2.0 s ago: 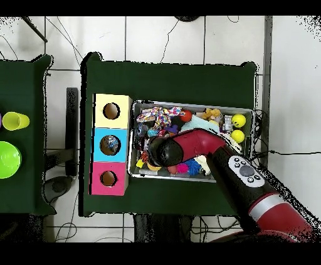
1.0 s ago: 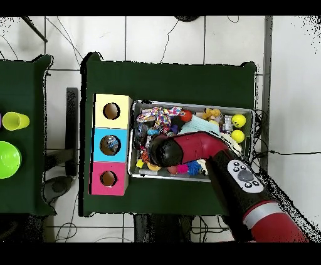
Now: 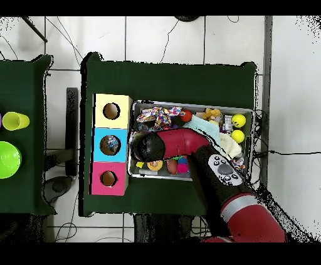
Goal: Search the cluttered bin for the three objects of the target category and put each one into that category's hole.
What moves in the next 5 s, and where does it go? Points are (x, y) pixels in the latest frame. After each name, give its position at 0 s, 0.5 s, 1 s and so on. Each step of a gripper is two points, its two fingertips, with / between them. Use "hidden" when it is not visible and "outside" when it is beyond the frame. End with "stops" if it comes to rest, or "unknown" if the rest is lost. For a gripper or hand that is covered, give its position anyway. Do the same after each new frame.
gripper: (135, 136)/(144, 138) (140, 137)/(149, 140) (151, 137)/(160, 140) (154, 137)/(163, 140) (154, 136)/(163, 140) (155, 135)/(164, 139) (158, 130)/(167, 134) (151, 122)/(159, 127) (145, 121)/(153, 125) stops

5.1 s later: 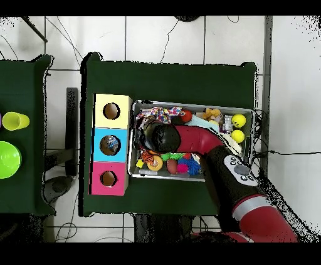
gripper: (143, 122)/(152, 126) (143, 129)/(151, 133) (145, 131)/(154, 134) (146, 130)/(155, 133) (147, 129)/(155, 132) (143, 126)/(152, 129) (141, 126)/(150, 129) (137, 130)/(146, 132) (137, 129)/(146, 131) (139, 128)/(148, 130) (142, 126)/(151, 128)

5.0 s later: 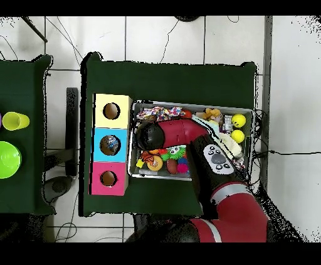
multicolored polka-dot cloth: (160, 115) (160, 115) (164, 115) (164, 115) (167, 115) (173, 114) (177, 114) (176, 115) (173, 117) stops
gripper: (142, 126)/(151, 128) (142, 126)/(151, 128) (146, 126)/(151, 127) (146, 126)/(151, 127) (148, 125)/(153, 126) (159, 123)/(164, 125) (166, 122)/(171, 124) (170, 123)/(174, 124) (177, 131)/(181, 133) (173, 145)/(177, 146) (169, 147)/(173, 149)

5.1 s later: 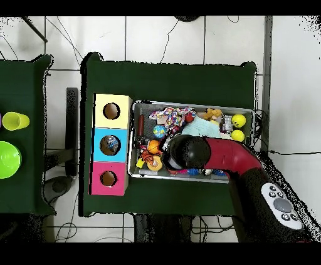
gripper: (168, 146)/(172, 148) (166, 145)/(170, 147) (163, 146)/(167, 148) (157, 149)/(162, 151) (149, 153)/(153, 155) (145, 153)/(149, 155) (144, 153)/(148, 155) (140, 159)/(144, 161) (130, 168)/(135, 170) (121, 171)/(125, 173) (120, 172)/(125, 173)

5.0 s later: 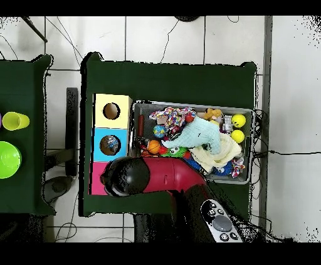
gripper: (120, 172)/(124, 173) (120, 171)/(125, 173) (119, 171)/(123, 172) (119, 170)/(123, 172) (119, 170)/(123, 172) (118, 169)/(122, 171) (117, 169)/(121, 171) (117, 169)/(121, 170) (117, 168)/(121, 169) (116, 159)/(120, 161) (114, 152)/(118, 153)

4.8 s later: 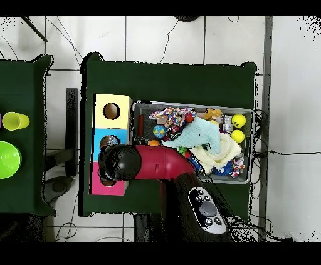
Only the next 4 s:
gripper: (115, 155)/(119, 157) (113, 149)/(118, 151) (114, 146)/(118, 148) (113, 145)/(117, 146) (112, 145)/(120, 148) (113, 145)/(123, 149) (113, 145)/(123, 149) (119, 137)/(129, 142) (139, 135)/(148, 139)

